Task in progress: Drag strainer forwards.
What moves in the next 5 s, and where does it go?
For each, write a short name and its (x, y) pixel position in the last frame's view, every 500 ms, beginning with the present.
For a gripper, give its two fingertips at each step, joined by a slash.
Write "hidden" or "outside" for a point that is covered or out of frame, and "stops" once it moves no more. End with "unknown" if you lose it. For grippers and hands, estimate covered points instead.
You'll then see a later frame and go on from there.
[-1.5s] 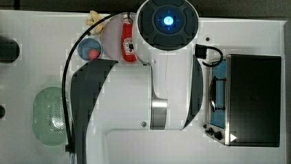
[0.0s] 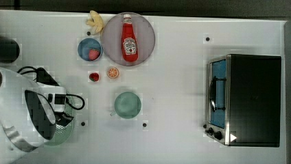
green oval strainer: (53, 116) (53, 116) (53, 116) (53, 114) (54, 105) (54, 88) (54, 71) (54, 60) (54, 54) stops
gripper: (66, 117)/(50, 99) (59, 113)/(49, 93) (60, 110)/(56, 91) (61, 113)/(60, 95) (52, 104)/(50, 86) (53, 86)/(53, 67) (54, 68)/(55, 49) (52, 54)/(54, 35) (51, 47)/(53, 27) (51, 52)/(48, 30) (64, 51)/(54, 27)

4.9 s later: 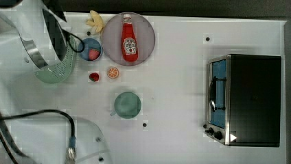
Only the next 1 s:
gripper: (58, 51)/(49, 27) (104, 53)/(89, 29) (162, 60)/(146, 33)

